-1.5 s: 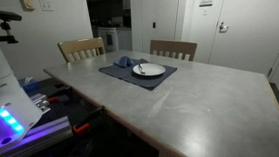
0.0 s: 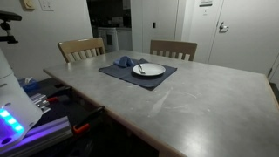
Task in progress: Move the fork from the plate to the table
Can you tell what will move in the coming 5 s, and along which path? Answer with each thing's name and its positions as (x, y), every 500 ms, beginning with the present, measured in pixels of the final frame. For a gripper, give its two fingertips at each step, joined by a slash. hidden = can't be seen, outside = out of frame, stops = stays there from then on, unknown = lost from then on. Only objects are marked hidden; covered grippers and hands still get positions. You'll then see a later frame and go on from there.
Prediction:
gripper: outside outside outside outside outside outside (151, 2)/(133, 5) (154, 6)/(137, 9) (151, 8)/(134, 11) (148, 23)/(133, 26) (150, 39)/(138, 42)

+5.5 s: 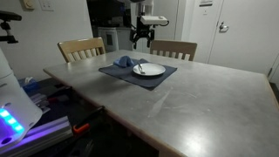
gripper: (148, 47)/(136, 49) (148, 53)/(136, 54) (146, 57)/(134, 57) (145, 59)/(133, 59) (144, 66)/(134, 67) (149, 66)/(138, 67) (150, 67)/(141, 68) (149, 68)/(140, 69) (147, 67)/(139, 69) (144, 68)/(142, 69) (143, 68)/(142, 68)

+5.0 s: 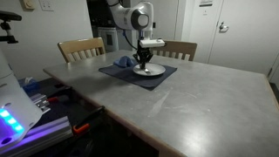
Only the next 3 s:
silver fork: (144, 69) (140, 68) (132, 64) (125, 65) (122, 68) stops
gripper: (143, 68)/(142, 68) (140, 68)/(139, 68) (133, 65)/(131, 65) (124, 66)/(123, 66) (121, 69)/(119, 70) stops

